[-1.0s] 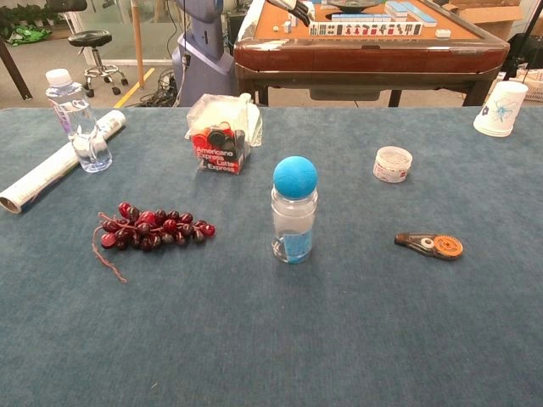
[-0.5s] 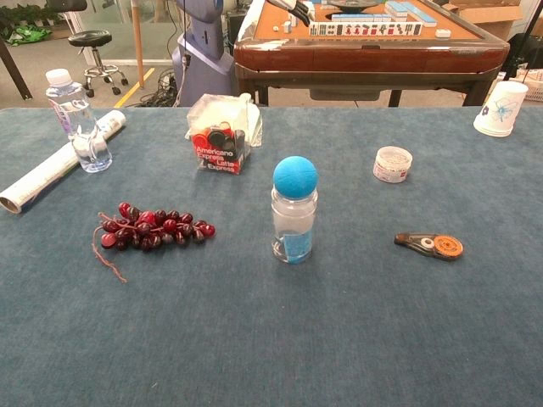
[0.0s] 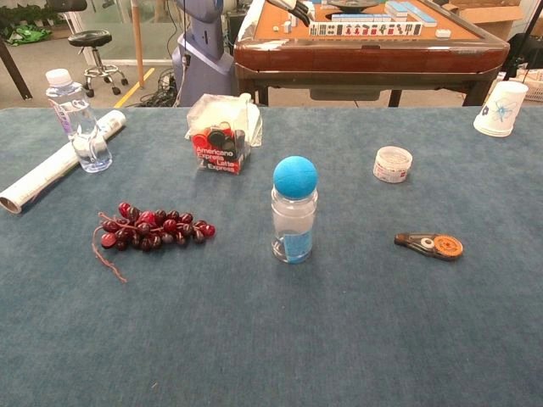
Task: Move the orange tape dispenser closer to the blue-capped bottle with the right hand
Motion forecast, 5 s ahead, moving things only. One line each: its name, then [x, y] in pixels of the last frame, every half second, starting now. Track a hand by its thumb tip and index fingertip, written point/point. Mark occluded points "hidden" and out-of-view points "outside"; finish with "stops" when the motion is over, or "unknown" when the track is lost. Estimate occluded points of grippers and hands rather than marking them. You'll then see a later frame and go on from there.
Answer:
orange and black tape dispenser: [430, 246] [430, 246] [430, 246] [430, 246] [420, 241] [402, 236] [383, 231] [371, 229] [365, 227] [356, 221] [347, 217]
right robot hand: outside [520, 249]/[472, 165] [486, 257]/[439, 178] [471, 257]/[425, 181] [452, 250]/[408, 176] [432, 242]/[389, 171] [412, 235]/[370, 165] [397, 234]/[355, 164] [385, 237]/[343, 167] [375, 228]/[338, 159] [365, 218]/[330, 151]

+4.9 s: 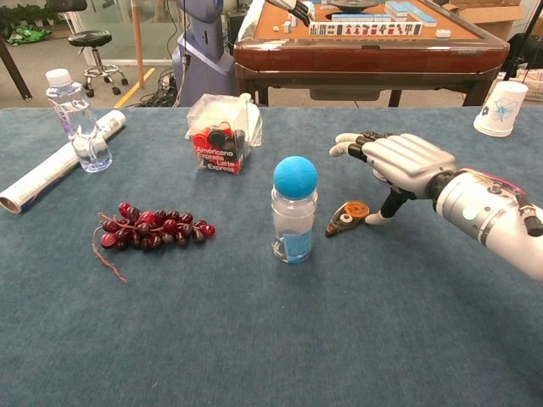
orange and black tape dispenser: [348, 217] [344, 215] [342, 215] [341, 215] [340, 215] [340, 215] [349, 204] [354, 200] stops
right robot hand: [366, 220]/[330, 153] [361, 213]/[329, 147] [344, 219]/[310, 146] [327, 224]/[293, 142] [322, 231]/[287, 148] [321, 234]/[287, 152] [332, 223]/[299, 144] [356, 213]/[318, 133] [420, 192]/[374, 121] outside outside

